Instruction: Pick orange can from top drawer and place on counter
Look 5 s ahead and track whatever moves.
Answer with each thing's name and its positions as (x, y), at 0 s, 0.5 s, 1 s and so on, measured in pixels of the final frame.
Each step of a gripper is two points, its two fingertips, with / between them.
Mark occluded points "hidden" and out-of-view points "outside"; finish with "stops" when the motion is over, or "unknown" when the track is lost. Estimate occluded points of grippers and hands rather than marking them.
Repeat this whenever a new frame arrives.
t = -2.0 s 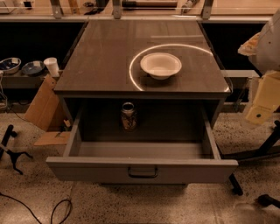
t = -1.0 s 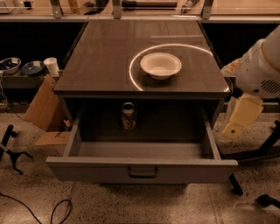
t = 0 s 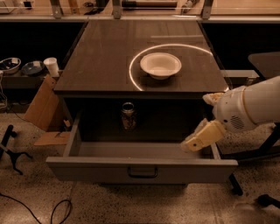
robot gripper: (183, 147)/(204, 98) (166, 148)/(190, 101) (150, 143)/(177, 99) (143, 140)/(171, 97) (138, 140)/(166, 98) (132, 144)/(159, 108) (127, 149)/(155, 116) (118, 150)/(149, 119) (111, 148)/(144, 121) (110, 142)/(143, 117) (112, 137)/(143, 113)

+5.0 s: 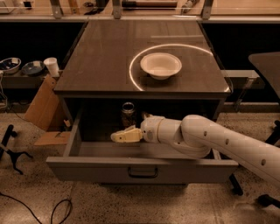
orange can: (129, 116) (129, 116) (128, 116) (126, 117) (125, 117) (119, 116) (103, 121) (97, 121) stops
robot gripper: (112, 137)/(143, 113) (113, 134)/(143, 111) (111, 132)/(140, 108) (107, 132)/(136, 105) (103, 131)/(131, 102) (97, 130)/(125, 102) (91, 129)/(120, 102) (88, 127)/(118, 102) (86, 127)/(116, 104) (82, 130)/(113, 108) (80, 131)/(112, 110)

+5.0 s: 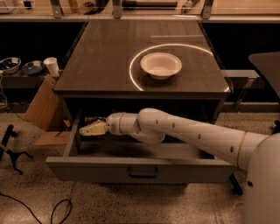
orange can: (96, 123) (96, 124) (95, 126) (96, 126) (101, 127) (111, 127) (122, 126) (129, 123) (131, 120) (131, 118) (130, 115)
robot gripper: (80, 131)/(112, 110) (85, 131)/(104, 115) (91, 128)/(97, 120) (95, 128)/(100, 121) (101, 129)/(107, 122) (111, 130)/(116, 122) (122, 129)/(128, 121) (129, 126)/(135, 117) (132, 124)/(137, 112) (132, 122)/(138, 108) (132, 120)/(138, 103)

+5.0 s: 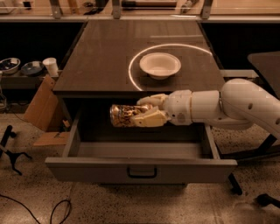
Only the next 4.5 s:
orange can: (130, 115) (118, 100) (106, 85) (95, 73) (84, 68) (77, 64) (75, 63) (77, 63) (80, 64) (83, 64)
robot gripper: (132, 120)/(138, 103) (120, 105)/(127, 87) (107, 89)/(116, 71) (96, 77)/(105, 60) (85, 72)/(95, 57) (77, 68)/(88, 55) (75, 66)/(84, 56) (77, 66)/(85, 56) (79, 66)/(87, 57) (81, 66)/(89, 58)

